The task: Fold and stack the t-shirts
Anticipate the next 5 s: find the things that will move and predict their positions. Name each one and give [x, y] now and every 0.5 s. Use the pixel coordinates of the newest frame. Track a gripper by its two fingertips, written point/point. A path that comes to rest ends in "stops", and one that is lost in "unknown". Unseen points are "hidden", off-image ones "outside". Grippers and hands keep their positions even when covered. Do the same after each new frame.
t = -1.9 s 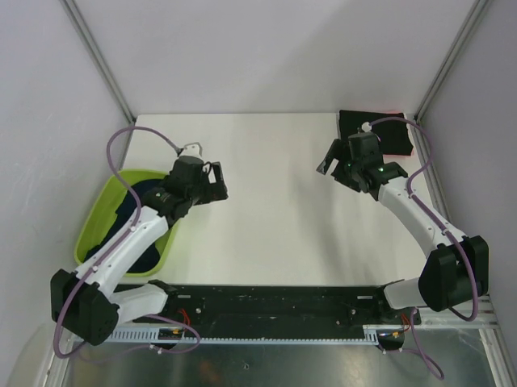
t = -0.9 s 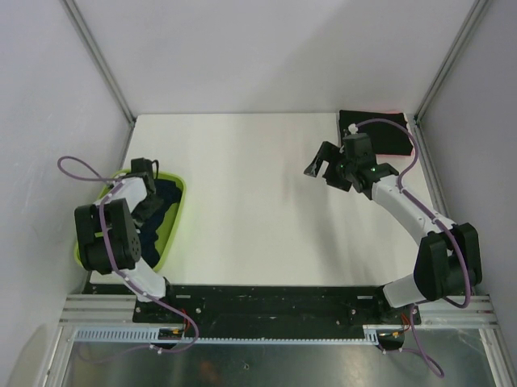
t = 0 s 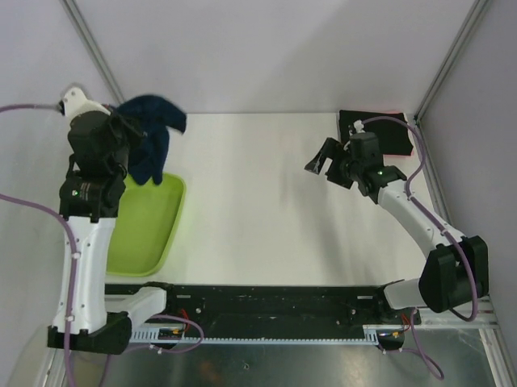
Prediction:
navy blue t-shirt: [146, 136] [227, 159] [263, 202] [263, 202] [264, 201] [266, 200] [275, 197] stops
robot's left gripper: [133, 121]/[133, 121] [231, 127]/[231, 127] [235, 183]/[258, 183] [232, 218]/[251, 218] [237, 220]/[255, 219] [241, 221]/[257, 220] [246, 220]/[261, 219] [252, 214]/[264, 213] [251, 210]/[261, 208] [281, 232]/[292, 232] [290, 223]/[303, 223]
robot's right gripper: [307, 167]/[327, 177] [329, 156]/[349, 169] [319, 198]/[341, 207] [321, 200]/[337, 208] [315, 201]/[327, 207] [326, 202]/[326, 202] [355, 175]/[355, 175] [354, 177]/[354, 177] [355, 180]/[355, 180] [355, 181]/[355, 181] [351, 161]/[351, 161]

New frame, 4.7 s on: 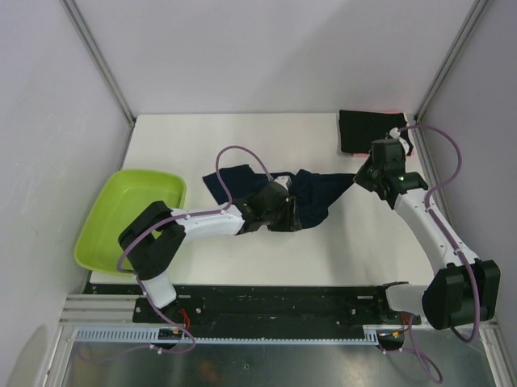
navy blue t-shirt: [275, 195] [276, 193] [277, 189] [274, 187] [268, 188] [269, 190] [270, 193] [267, 206] [262, 206] [257, 204] [254, 202]
robot's left gripper: [290, 227]/[301, 227] [287, 218]/[301, 219] [279, 211]/[296, 212] [271, 203]/[290, 203] [259, 200]/[277, 197] [254, 195]/[256, 195] [237, 189]/[237, 189] [224, 188]/[224, 188] [203, 191]/[203, 191] [199, 185]/[199, 185] [199, 176]/[199, 176]
robot's right gripper: [357, 178]/[357, 178] [332, 154]/[332, 154] [296, 138]/[296, 138] [248, 135]/[248, 135] [243, 143]/[243, 143] [246, 142]/[246, 142] [286, 158]/[286, 158] [252, 242]/[261, 240] [307, 183]/[324, 187] [312, 198]/[327, 203] [310, 200]/[310, 201]

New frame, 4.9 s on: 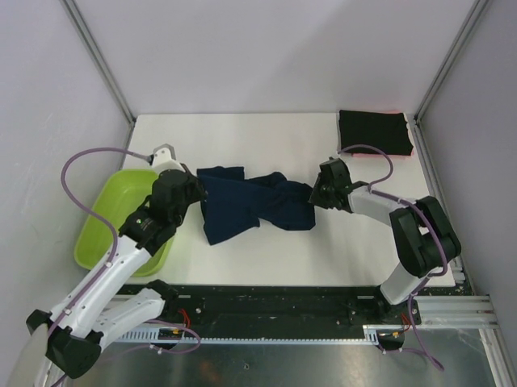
navy blue t-shirt: [252, 202] [274, 195] [296, 189] [300, 187] [299, 187] [297, 187] [290, 185] [281, 182] [280, 177] [295, 126] [296, 127]
robot's left gripper: [199, 178]/[199, 178] [212, 123]/[212, 123] [210, 162]/[210, 162] [216, 194]/[216, 194] [213, 184]/[213, 184] [215, 185]/[215, 185] [215, 185]/[215, 185] [193, 164]/[193, 164] [159, 125]/[159, 125] [192, 46]/[192, 46] [184, 82]/[184, 82]
robot's right gripper: [308, 200]/[312, 201] [341, 156]/[341, 156] [355, 173]/[368, 182] [360, 216]/[376, 228] [371, 216]/[384, 231] [374, 217]/[383, 233] [380, 222]/[380, 222] [420, 165]/[420, 165] [440, 145]/[440, 145] [430, 67]/[430, 67] [430, 120]/[430, 120]

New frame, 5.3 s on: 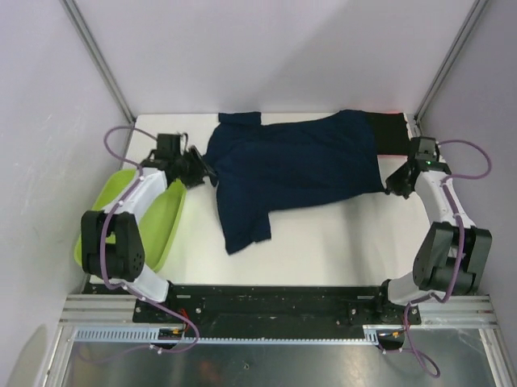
navy blue t-shirt: [291, 167] [290, 175] [289, 181] [289, 181] [289, 181] [289, 181] [289, 181] [288, 180] [284, 189] [282, 201] [282, 204]
robot's left gripper: [206, 181]/[215, 173] [219, 224]/[232, 221] [227, 248]/[240, 246] [227, 243]/[227, 243] [228, 246]/[239, 244] [235, 255]/[247, 253] [242, 254]/[244, 254] [225, 236]/[225, 236] [199, 245]/[199, 245] [198, 254]/[198, 254] [200, 252]/[200, 252]
robot's right gripper: [390, 189]/[390, 189] [391, 193]/[391, 193] [394, 190]/[394, 190] [393, 189]/[393, 189] [394, 188]/[394, 188] [393, 188]/[393, 188] [394, 188]/[394, 188] [395, 192]/[395, 192] [391, 228]/[391, 228] [384, 235]/[392, 244] [380, 253]/[385, 259]

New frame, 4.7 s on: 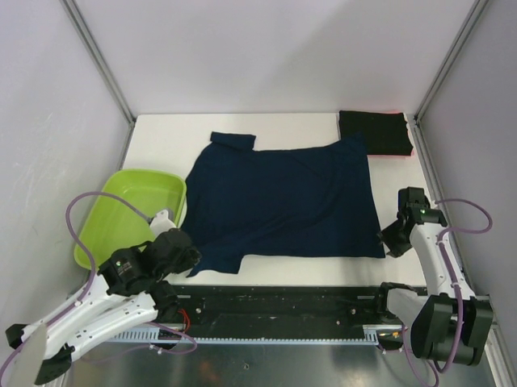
navy blue t-shirt: [282, 204] [282, 204] [282, 204] [282, 204] [282, 204] [287, 207] [293, 212] [291, 205] [290, 199] stops
robot's left gripper: [199, 254]/[199, 254] [200, 250]/[200, 250] [200, 249]/[200, 249] [200, 249]/[200, 249] [201, 250]/[201, 250] [205, 258]/[205, 258] [211, 264]/[211, 264] [207, 235]/[207, 235] [211, 215]/[211, 215] [212, 207]/[212, 207] [211, 206]/[211, 206]
robot's right gripper: [382, 245]/[388, 252] [382, 252]/[387, 258] [381, 249]/[385, 255] [381, 254]/[385, 261] [380, 256]/[380, 256] [397, 257]/[397, 257] [407, 261]/[407, 261] [399, 236]/[399, 236] [393, 218]/[393, 218] [390, 206]/[390, 206] [388, 204]/[388, 204]

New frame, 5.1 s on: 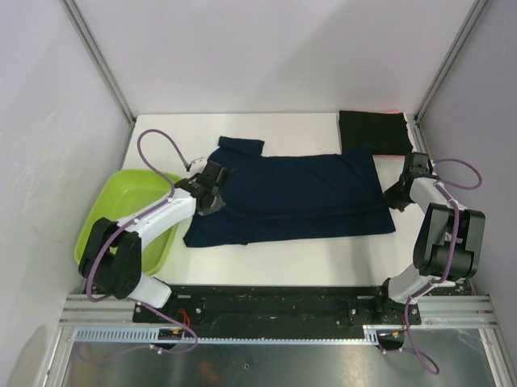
robot's left gripper: [212, 207]/[212, 207] [212, 207]/[212, 207] [211, 207]/[217, 205] [209, 203]/[218, 199] [226, 224]/[229, 223] [236, 213]/[239, 211] [224, 221]/[231, 218] [223, 219]/[230, 216] [230, 240]/[236, 239] [196, 229]/[203, 225] [189, 231]/[195, 227]
robot's right gripper: [387, 204]/[387, 204] [387, 204]/[387, 204] [384, 199]/[391, 206] [336, 182]/[347, 186] [324, 195]/[333, 198] [328, 208]/[337, 211] [338, 218]/[347, 221] [340, 215]/[350, 218] [335, 214]/[344, 217] [272, 223]/[280, 223] [241, 236]/[248, 234]

